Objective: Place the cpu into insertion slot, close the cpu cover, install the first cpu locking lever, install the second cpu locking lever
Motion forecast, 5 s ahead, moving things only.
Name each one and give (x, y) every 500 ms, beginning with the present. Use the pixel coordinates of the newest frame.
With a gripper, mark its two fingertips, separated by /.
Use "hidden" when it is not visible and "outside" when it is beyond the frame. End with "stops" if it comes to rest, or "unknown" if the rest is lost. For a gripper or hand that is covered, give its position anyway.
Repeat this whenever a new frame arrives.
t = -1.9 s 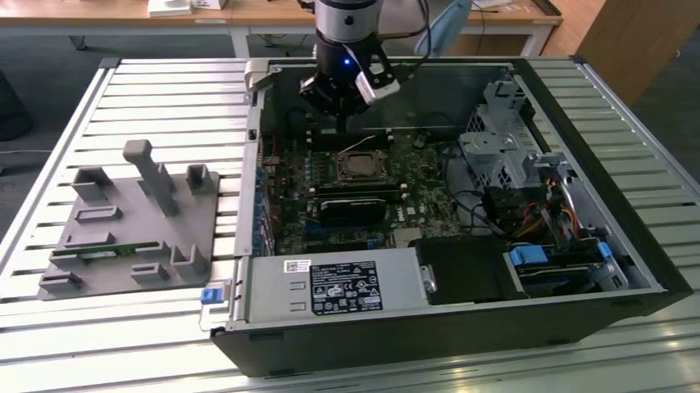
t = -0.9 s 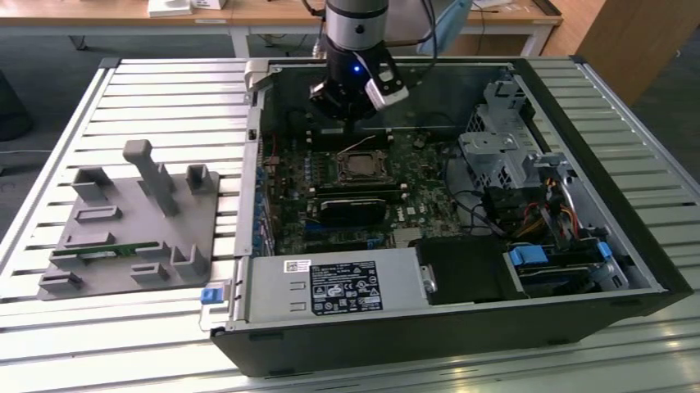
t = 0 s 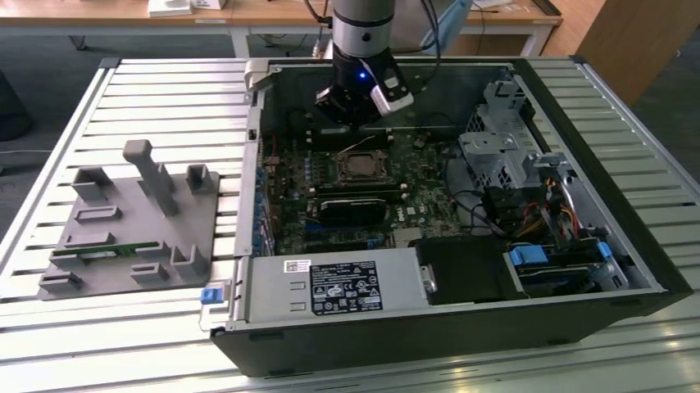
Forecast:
gripper: (352, 145)/(352, 145) (355, 145)/(354, 145) (358, 146)/(357, 146) (360, 146)/(360, 146) (362, 147)/(361, 147) (363, 148)/(363, 148) (364, 150)/(364, 150) stops

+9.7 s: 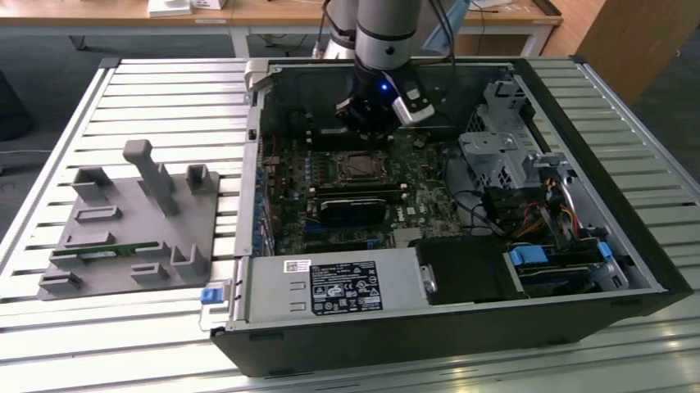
gripper: (368, 155)/(368, 155) (369, 159)/(369, 159) (369, 156)/(369, 156) (369, 152)/(369, 152) (369, 156)/(369, 156) (370, 161)/(370, 161) (371, 164)/(371, 164) (372, 168)/(371, 168) (372, 170)/(372, 170) stops

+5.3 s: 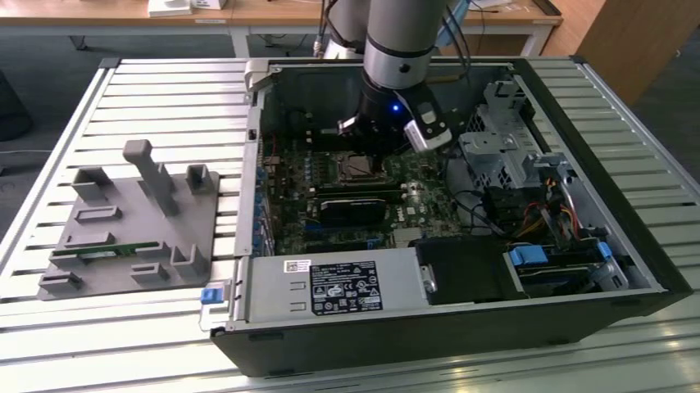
gripper: (373, 176)/(373, 176) (369, 176)/(369, 176) (365, 177)/(365, 177) (362, 177)/(361, 177) (360, 178)/(359, 178) (359, 180)/(359, 180) (359, 180)/(358, 180) (358, 182)/(358, 182) (354, 183)/(354, 183) stops

